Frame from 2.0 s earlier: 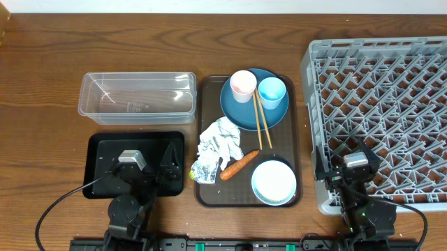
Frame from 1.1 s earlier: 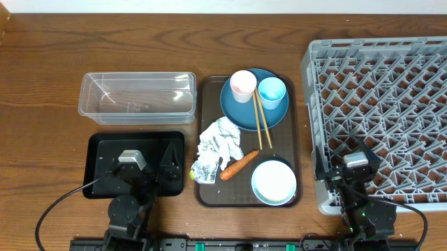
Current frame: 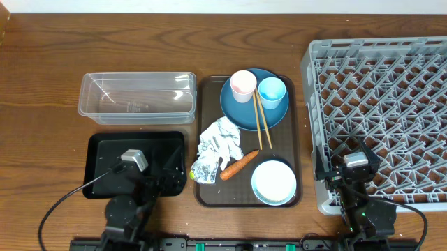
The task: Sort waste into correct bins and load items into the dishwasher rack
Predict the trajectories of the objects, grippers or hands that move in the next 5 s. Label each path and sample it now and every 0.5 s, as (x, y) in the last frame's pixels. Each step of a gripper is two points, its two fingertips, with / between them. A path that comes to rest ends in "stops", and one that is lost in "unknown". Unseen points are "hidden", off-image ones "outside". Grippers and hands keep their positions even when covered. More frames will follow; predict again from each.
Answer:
crumpled white napkin: (220, 142) (220, 142) (220, 142) (220, 142) (220, 142) (220, 142) (220, 141) (207, 119) (176, 70) (172, 85) (175, 92)
robot's left gripper: (156, 145)/(185, 149) (139, 147)/(176, 142) (180, 137)/(215, 128) (201, 142)/(237, 138) (207, 139)/(241, 138) (208, 147)/(239, 145) (219, 146)/(227, 146) (223, 130)/(224, 130) (178, 88)/(179, 87) (171, 88)/(171, 88) (166, 96)/(189, 90)

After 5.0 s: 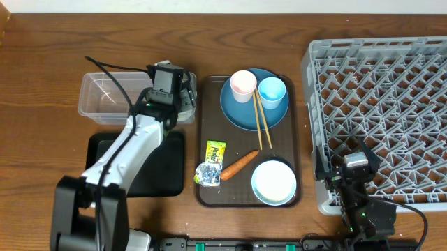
yellow foil wrapper: (211, 165) (211, 165) (211, 165) (211, 165) (203, 133) (164, 78) hidden (145, 91) hidden (138, 104) (138, 105)
robot's left gripper: (166, 96)/(189, 90) (155, 145)/(182, 139) (189, 169)/(215, 168) (204, 177)/(207, 177) (196, 152)/(197, 152) (160, 101)/(160, 100) (138, 106)/(155, 98) (132, 100)/(152, 91) (157, 79)/(158, 79) (153, 88)/(157, 86) (177, 132)/(197, 132)

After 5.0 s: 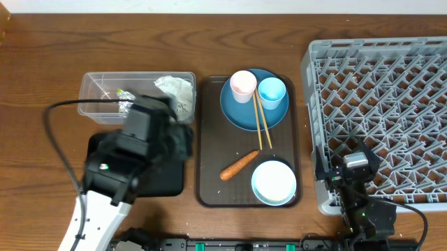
orange carrot: (238, 165) (238, 165) (238, 165) (238, 165) hidden hidden hidden hidden hidden (117, 169) (117, 169)
robot's left gripper: (177, 132)/(197, 132) (214, 157)/(235, 167) (217, 169)/(237, 180) (227, 175)/(236, 180) (219, 169)/(226, 172) (141, 172)/(150, 168) (124, 177)/(130, 172) (118, 186)/(136, 171) (142, 156)/(162, 145) (223, 163)/(242, 164) (285, 186)/(301, 191)

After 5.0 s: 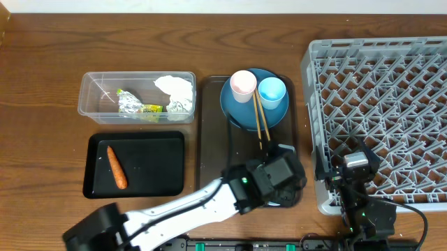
light blue bowl: (274, 183) (274, 183) (272, 183) (263, 181) (245, 177) (226, 172) (226, 172) (226, 172) (226, 172) (217, 175) (187, 151)
white rice: hidden hidden hidden (263, 180) (245, 177) (227, 174) (227, 174) (227, 174) (227, 174) (218, 175) hidden
robot's left gripper: (285, 186)/(301, 191) (270, 183)/(285, 188) (253, 178)/(267, 183) (239, 180)/(242, 181) (196, 167)/(213, 170) (230, 162)/(250, 165) (246, 182)/(263, 188) (246, 181)/(258, 185) (247, 180)/(253, 182) (241, 181)/(242, 182) (216, 156)/(217, 156)

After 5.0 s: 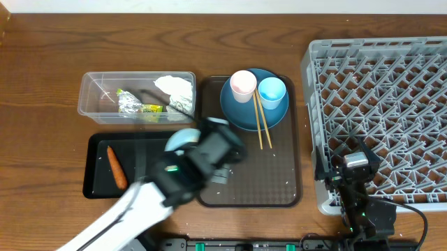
light blue bowl: (187, 151) (151, 149) (152, 150) (160, 143) (150, 141) (153, 145) (154, 144) (175, 150) hidden (227, 165) (229, 167)
white rice: hidden hidden (145, 162) (151, 168) (155, 164) (153, 163) stops
robot's left gripper: (216, 156)/(217, 156) (173, 140)/(173, 140) (159, 143)/(159, 142) (159, 134)/(159, 134) (142, 133)/(142, 133) (143, 135)/(143, 135) (147, 133)/(147, 133) (189, 143)/(189, 143) (239, 161)/(240, 161) (239, 164)/(253, 167) (235, 135)/(253, 137)

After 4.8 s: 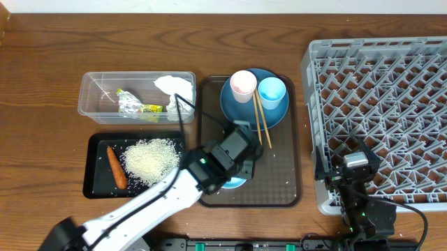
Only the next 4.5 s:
pink cup: (243, 86) (243, 86) (243, 86) (243, 86) (243, 86) (243, 87) (243, 91) (241, 95) (241, 98) (242, 100)
robot's left gripper: (241, 156)/(258, 159) (179, 137)/(198, 134) (149, 146)/(184, 138) stops
robot's right gripper: (317, 147)/(356, 138) (316, 147)/(355, 138) (321, 142)/(361, 133) (280, 100)/(314, 89) (251, 108)/(270, 105) (253, 125)/(268, 124) (260, 128)/(261, 128) (264, 122)/(266, 121) (262, 126)/(264, 126) (259, 133)/(272, 131)

